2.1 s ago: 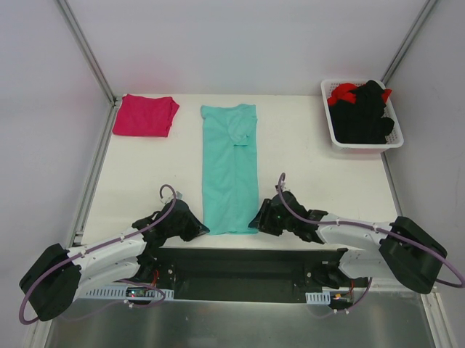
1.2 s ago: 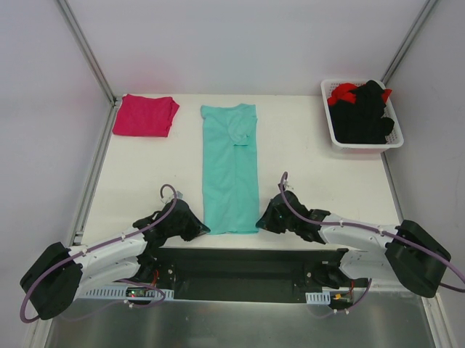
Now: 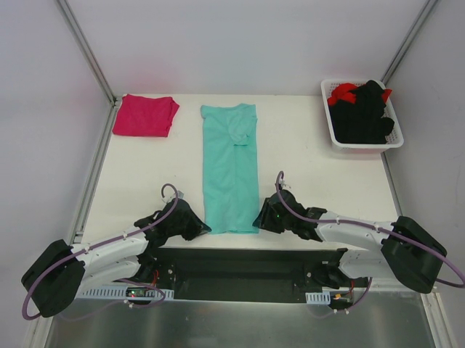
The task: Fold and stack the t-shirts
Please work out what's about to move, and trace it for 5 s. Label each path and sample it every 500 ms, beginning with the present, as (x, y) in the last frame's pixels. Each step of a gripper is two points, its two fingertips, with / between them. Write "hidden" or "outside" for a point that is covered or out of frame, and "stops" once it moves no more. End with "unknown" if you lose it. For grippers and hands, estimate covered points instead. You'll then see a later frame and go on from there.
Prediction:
teal t-shirt: (230, 170) (230, 170) (230, 170) (231, 170) (233, 172) (234, 176) (234, 176) (235, 173) (237, 170) (237, 165) (237, 159)
robot's left gripper: (209, 229)/(209, 228) (209, 229)/(209, 228) (209, 229)/(209, 228) (208, 230)/(208, 229) (207, 231)/(207, 230) (207, 234)/(208, 234) (210, 232)/(210, 232) (209, 229)/(209, 229) (213, 218)/(214, 217) (209, 201)/(210, 201) (212, 189)/(212, 189)
robot's right gripper: (253, 224)/(260, 226) (253, 224)/(259, 226) (256, 225)/(256, 225) (257, 224)/(257, 224) (261, 229)/(261, 229) (261, 232)/(261, 232) (261, 229)/(261, 229) (268, 226)/(268, 226) (266, 211)/(266, 211) (271, 204)/(271, 204) (270, 192)/(270, 192)

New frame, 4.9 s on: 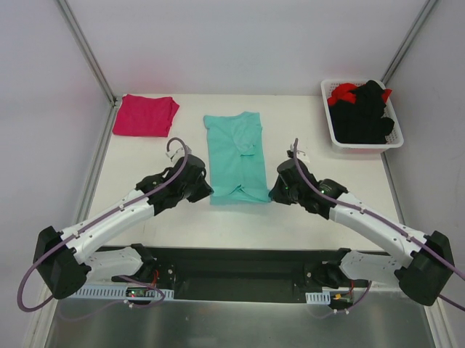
robot's left gripper: (211, 190)/(212, 190) (209, 179)/(209, 178) (211, 165)/(212, 165) (210, 162)/(210, 162) (212, 156)/(212, 155) (210, 154)/(211, 153) (191, 144)/(211, 133) (185, 150)/(206, 140) (180, 158)/(201, 148) (178, 160)/(200, 149) (157, 161)/(178, 147)
robot's right gripper: (271, 194)/(271, 194) (268, 175)/(268, 175) (265, 166)/(265, 166) (261, 160)/(261, 160) (259, 154)/(259, 154) (261, 152)/(262, 152) (262, 131)/(266, 133) (257, 126)/(261, 127) (247, 148)/(252, 149) (243, 152)/(247, 152) (217, 166)/(221, 166)

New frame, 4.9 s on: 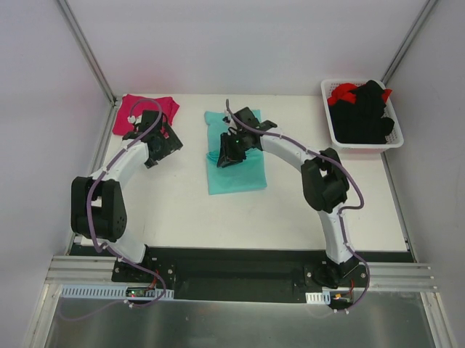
robot's left gripper: (158, 161)/(178, 148) (157, 159)/(178, 145) (155, 161)/(176, 147) (176, 167)/(196, 154) (191, 163)/(210, 152) (198, 183)/(217, 171) (197, 184)/(216, 172) (188, 176)/(209, 165) (183, 174)/(204, 162) stops
robot's right gripper: (219, 165)/(223, 166) (216, 160)/(220, 160) (233, 136)/(237, 137) (257, 149)/(261, 150) (269, 150)/(273, 152) (274, 175)/(278, 177) (268, 183)/(272, 185) (266, 182)/(271, 184) (258, 171)/(261, 172) (260, 185)/(262, 186) (261, 190)/(264, 191)

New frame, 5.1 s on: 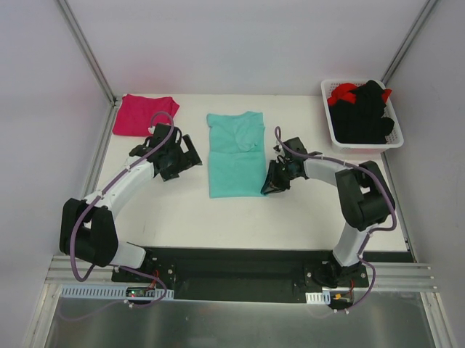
robot's left gripper: (179, 174)/(201, 163) (180, 185)/(201, 173) (194, 195)/(215, 184) (198, 202)/(211, 192) (206, 200)/(216, 192) (209, 202)/(218, 195) (214, 200)/(222, 193) (213, 200)/(222, 193) (213, 199)/(221, 192) (219, 194)/(220, 194) (218, 195)/(219, 194)
robot's right gripper: (262, 191)/(264, 192) (265, 192)/(270, 194) (273, 194)/(278, 195) (277, 200)/(282, 202) (276, 197)/(280, 199) (276, 197)/(280, 198) (277, 197)/(281, 198) (277, 196)/(282, 198) (278, 196)/(282, 198) (280, 196)/(284, 197) (274, 199)/(279, 201)

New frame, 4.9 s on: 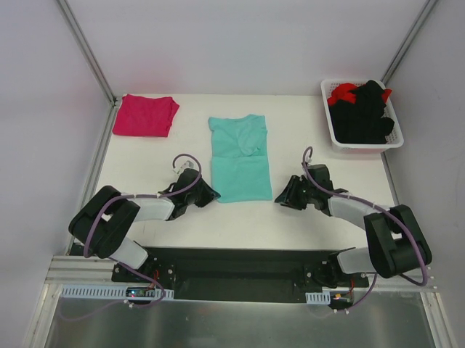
teal t-shirt: (240, 159) (240, 159) (240, 159) (240, 159) (238, 169) (240, 186) (240, 184) (240, 180) (240, 179) (241, 178) (240, 173)
robot's left gripper: (219, 195)/(219, 194) (218, 195)/(218, 195) (218, 195)/(218, 195) (218, 195)/(218, 195) (216, 203)/(216, 203) (216, 226)/(216, 226) (213, 206)/(213, 206) (209, 194)/(210, 194) (205, 182)/(205, 181) (211, 177)/(211, 177) (208, 168)/(209, 168)
robot's right gripper: (275, 200)/(280, 202) (272, 195)/(276, 198) (268, 193)/(273, 196) (267, 195)/(267, 195) (269, 199)/(269, 199) (273, 212)/(273, 212) (278, 206)/(278, 206) (274, 197)/(274, 197) (272, 186)/(272, 186) (275, 182)/(275, 182) (269, 168)/(269, 168)

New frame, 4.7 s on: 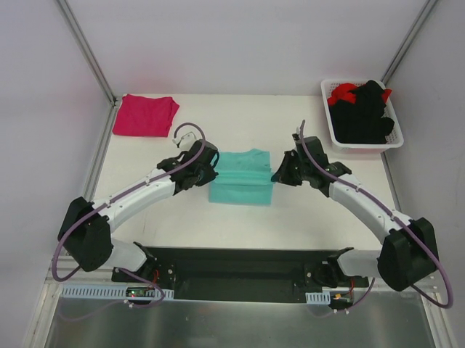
teal t-shirt: (241, 178) (238, 169) (236, 161) (234, 156) (235, 164) (237, 172) (238, 179) (237, 173) (237, 165) stops
robot's left gripper: (210, 174)/(210, 174) (208, 161)/(208, 161) (209, 155)/(210, 155) (206, 141)/(207, 140) (205, 141)/(205, 141) (204, 172)/(204, 172) (206, 187)/(206, 187) (207, 155)/(207, 155) (218, 140)/(219, 140) (218, 143)/(219, 143) (203, 144)/(204, 143)
robot's right gripper: (273, 178)/(273, 178) (266, 158)/(266, 158) (266, 154)/(266, 154) (262, 143)/(262, 143) (263, 143)/(263, 143) (265, 177)/(265, 177) (275, 196)/(275, 196) (268, 169)/(268, 169) (271, 155)/(271, 155) (271, 160)/(271, 160) (267, 163)/(267, 163)

